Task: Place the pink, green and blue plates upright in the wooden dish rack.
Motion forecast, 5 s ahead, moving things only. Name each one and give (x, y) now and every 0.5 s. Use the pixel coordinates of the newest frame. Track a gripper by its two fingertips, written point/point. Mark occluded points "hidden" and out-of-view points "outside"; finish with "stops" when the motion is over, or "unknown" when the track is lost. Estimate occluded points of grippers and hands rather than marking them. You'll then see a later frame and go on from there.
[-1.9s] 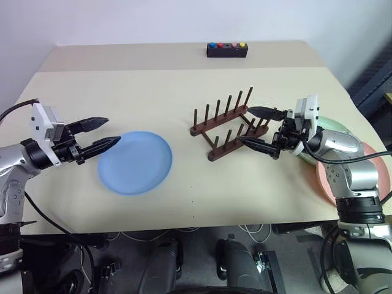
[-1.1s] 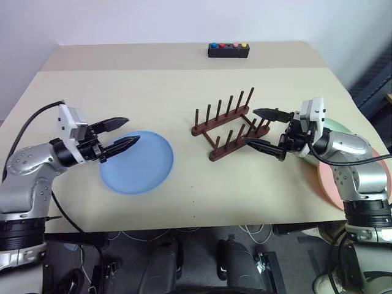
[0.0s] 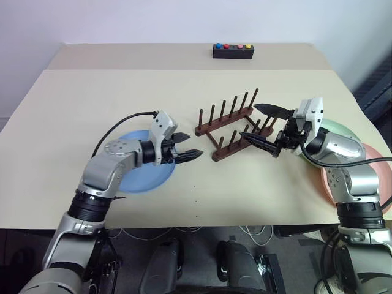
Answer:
wooden dish rack: (232, 127) (232, 127) (232, 127) (230, 121) (232, 117) (240, 131) (247, 136) (248, 137) (248, 137) (247, 134) (240, 119)
left gripper: (190, 136)/(203, 152) (204, 146)/(219, 165) (216, 147)/(227, 165) (215, 149)/(220, 153) (204, 140)/(209, 147) (204, 145)/(209, 157) (207, 136)/(210, 156) (214, 145)/(217, 160) (222, 160)/(225, 166) (224, 161)/(227, 163) (214, 139)/(216, 142)
right gripper: (254, 105)/(239, 133) (256, 105)/(241, 132) (257, 104)/(241, 131) (262, 99)/(245, 127) (290, 118)/(277, 144) (303, 129)/(291, 155) (299, 127)/(285, 154) (287, 140)/(278, 158) (275, 156)/(270, 162) (268, 159)/(266, 161) (258, 143)/(256, 145)

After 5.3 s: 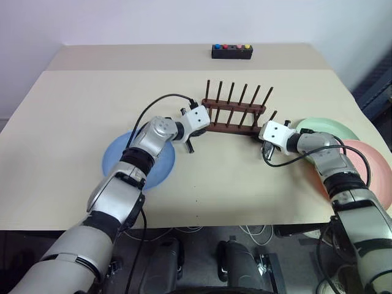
pink plate: (357, 179) (357, 179) (357, 179) (357, 179) (357, 179) (357, 179) (357, 179) (356, 176) (354, 162) (330, 121) (305, 80)
left gripper: (207, 127)/(209, 129) (204, 118)/(206, 120) (200, 109)/(202, 111) (178, 103)/(188, 122) (175, 98)/(184, 123) (182, 99)/(189, 126) (199, 109)/(201, 137) (199, 111)/(201, 138) (192, 119)/(192, 146) (183, 115)/(187, 143) (175, 111)/(181, 139)
right gripper: (252, 133)/(251, 135) (254, 118)/(252, 120) (256, 99)/(254, 102) (295, 89)/(277, 108) (307, 97)/(286, 116) (316, 120)/(293, 136) (344, 153)/(317, 164) (340, 174)/(316, 182) (329, 171)/(323, 175) (323, 119)/(318, 122) (317, 68)/(314, 70)

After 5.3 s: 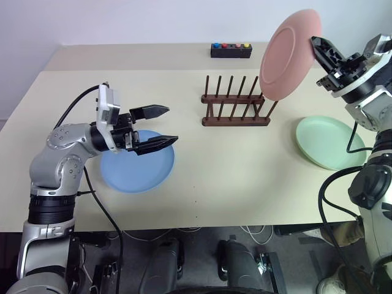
pink plate: (290, 55) (281, 69) (274, 78) (273, 82) stops
green plate: (330, 142) (330, 142) (330, 142) (330, 142) (330, 142) (330, 140) (332, 135) (328, 6) (281, 26) (256, 41) (248, 48)
right gripper: (313, 37)/(311, 39) (297, 53)/(295, 54) (303, 51)/(296, 52) (329, 35)/(315, 36) (314, 123)/(298, 140) (317, 144)/(305, 158) (320, 145)/(315, 150) (337, 0)/(334, 0) (311, 2)/(307, 5) (274, 30)/(270, 32) (259, 42)/(256, 44)

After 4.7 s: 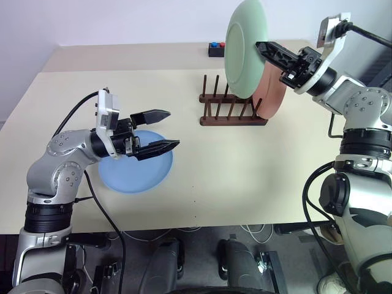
green plate: (246, 48) (249, 51) (249, 59) (246, 70) (244, 76) (243, 81) stops
left gripper: (171, 113)/(180, 142) (170, 113)/(180, 142) (170, 113)/(179, 142) (169, 113)/(178, 142) (169, 113)/(178, 142) (169, 113)/(179, 142) (164, 111)/(174, 139) (134, 113)/(148, 136) (97, 126)/(109, 135) (100, 140)/(102, 141) (106, 148)/(108, 148)
right gripper: (258, 42)/(255, 43) (259, 45)/(256, 47) (258, 52)/(255, 54) (253, 62)/(250, 63) (257, 56)/(246, 61) (257, 55)/(244, 67) (266, 27)/(256, 42) (264, 39)/(263, 63) (249, 91)/(255, 125) (245, 94)/(248, 126) (246, 94)/(248, 126)

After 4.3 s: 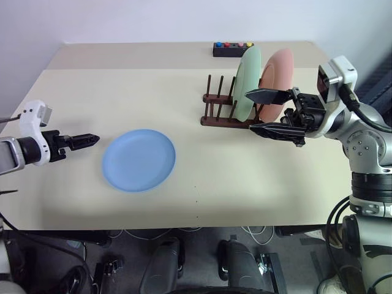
blue plate: (137, 162) (139, 161) (141, 160) (143, 156) (136, 99) (124, 39) (146, 34) (162, 40) (187, 22) hidden (219, 27)
left gripper: (98, 137)/(100, 138) (103, 145)/(106, 145) (109, 153)/(112, 152) (114, 157)/(117, 156) (115, 122)/(118, 120) (114, 81)/(117, 78) (132, 79)/(135, 76) (141, 81)/(145, 78) (148, 74)/(154, 70) (149, 105)/(165, 109) (144, 110)/(161, 125)
right gripper: (244, 94)/(249, 127) (245, 94)/(248, 126) (247, 93)/(247, 125) (247, 93)/(247, 124) (219, 76)/(219, 116) (189, 78)/(192, 116) (184, 77)/(184, 107) (183, 78)/(185, 94) (190, 73)/(192, 78) (224, 5)/(226, 5) (219, 20)/(221, 20)

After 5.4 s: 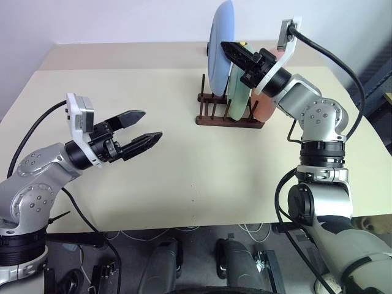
green plate: (243, 83) (243, 83) (253, 86) stops
blue plate: (221, 48) (221, 54) (219, 55) (219, 53) (218, 49) (216, 62) (213, 74) (212, 82) stops
left gripper: (146, 113)/(162, 133) (146, 113)/(163, 134) (145, 115)/(162, 135) (145, 115)/(163, 134) (146, 115)/(164, 135) (147, 114)/(164, 134) (147, 113)/(165, 133) (149, 111)/(166, 132) (152, 107)/(168, 129) (155, 103)/(169, 126) (156, 99)/(169, 123)
right gripper: (221, 43)/(223, 43) (220, 49)/(222, 49) (218, 52)/(221, 52) (218, 47)/(221, 47) (218, 38)/(222, 38) (213, 45)/(223, 42) (207, 52)/(223, 46) (210, 56)/(229, 48) (225, 80)/(238, 75) (241, 105)/(247, 102) (251, 121)/(254, 118)

